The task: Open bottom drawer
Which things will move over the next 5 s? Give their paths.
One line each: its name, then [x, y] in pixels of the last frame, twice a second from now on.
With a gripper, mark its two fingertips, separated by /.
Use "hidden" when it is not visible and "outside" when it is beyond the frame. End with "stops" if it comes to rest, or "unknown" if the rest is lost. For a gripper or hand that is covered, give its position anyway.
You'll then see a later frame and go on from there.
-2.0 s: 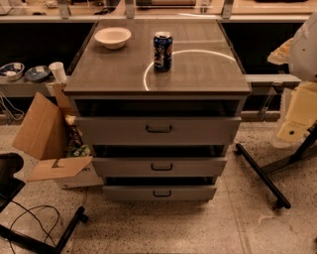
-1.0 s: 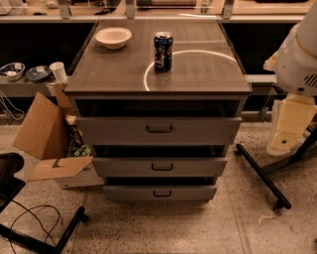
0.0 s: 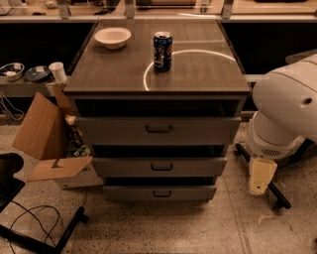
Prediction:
robot gripper with yellow fingers: [256, 191]/[252, 123] [240, 199]/[239, 137] [224, 206]/[227, 151] [211, 211]/[217, 161] [205, 212]/[212, 166] [201, 215]/[209, 169] [188, 223]/[201, 181] [174, 227]/[187, 185] [168, 230]/[182, 190] [167, 228]/[179, 189] [169, 225]/[178, 188]

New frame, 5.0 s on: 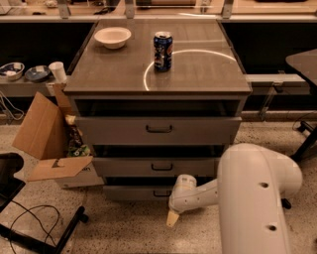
gray drawer with black handle: [159, 176] [159, 176] [159, 176] [159, 176] [159, 176] [159, 180] [159, 187] [159, 190] [159, 193] [159, 196] [159, 197]
robot gripper with yellow fingers: [169, 225]/[178, 188] [171, 223]/[177, 187] [173, 221]/[176, 186] [175, 218]/[175, 184] [175, 214]/[175, 181] [176, 207]/[175, 191] [177, 207]/[177, 201] [179, 212]/[179, 206] [180, 216]/[179, 211] [181, 220]/[180, 214] [181, 221]/[181, 216]

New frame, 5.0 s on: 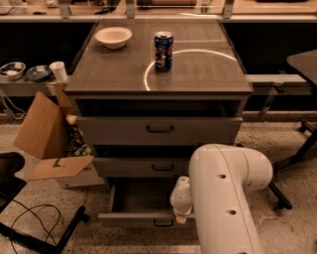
gray drawer with black handle: [159, 197] [159, 199] [159, 201] [159, 203] [159, 203] [159, 203] [159, 203] [159, 203] [159, 203] [159, 213] [159, 220]
robot gripper with yellow fingers: [181, 221]/[181, 216] [181, 224]/[180, 218] [181, 226]/[180, 221] [181, 229]/[181, 223] [181, 230]/[180, 224] [181, 231]/[180, 223] [181, 232]/[180, 222] [180, 245]/[181, 208] [184, 252]/[183, 212] [183, 252]/[182, 235] [184, 252]/[183, 246]

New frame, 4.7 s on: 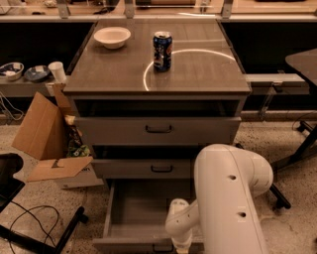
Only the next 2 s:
gray drawer with black handle: [159, 216] [159, 221] [159, 226] [159, 230] [159, 230]
robot gripper with yellow fingers: [182, 252]/[182, 243] [185, 252]/[184, 247] [187, 252]/[186, 251] [190, 252]/[189, 252] [195, 252]/[193, 245]

